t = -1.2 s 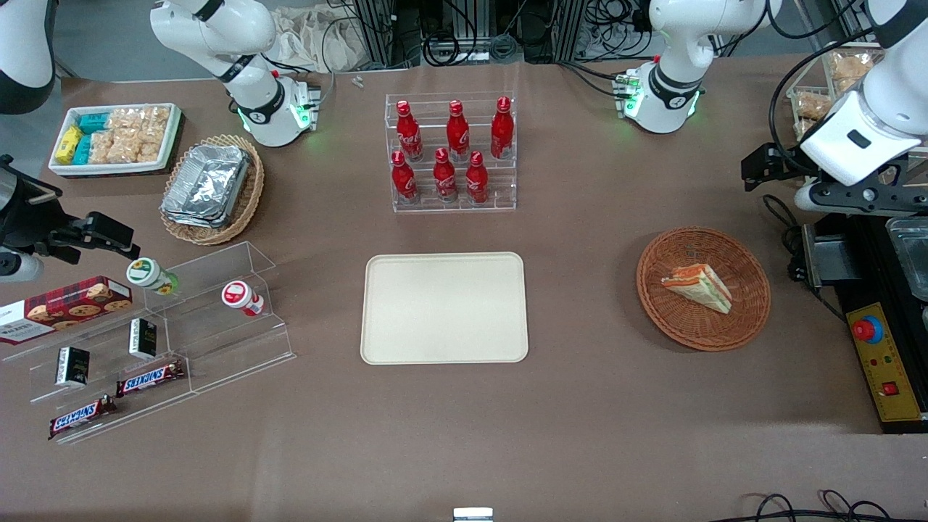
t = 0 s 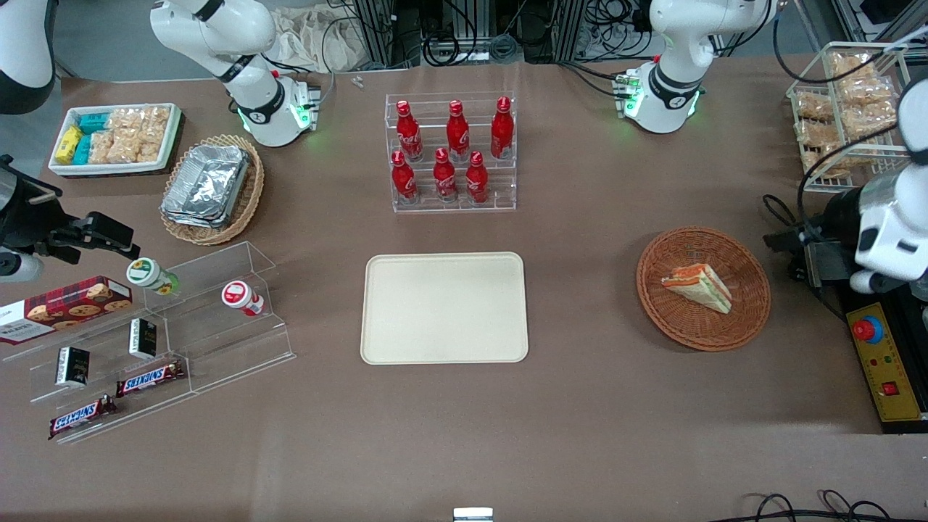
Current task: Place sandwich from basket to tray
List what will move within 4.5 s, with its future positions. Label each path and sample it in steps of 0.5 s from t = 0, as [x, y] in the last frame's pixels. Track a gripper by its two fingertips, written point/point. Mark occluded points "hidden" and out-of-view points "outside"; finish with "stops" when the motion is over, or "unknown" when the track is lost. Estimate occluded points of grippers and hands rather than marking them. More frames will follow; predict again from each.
triangular sandwich: [699, 286] [699, 284] [699, 281] [711, 263] [695, 251] [589, 264] hidden hidden hidden [500, 293]
gripper: [767, 243]/[813, 223] [721, 298]/[745, 263] [698, 291]/[714, 261] [714, 289]/[720, 278] [706, 242]/[713, 238] [585, 241]/[593, 240] [510, 272]/[517, 272] [497, 287]/[510, 287] [504, 295]/[546, 293] [611, 262]/[663, 251]

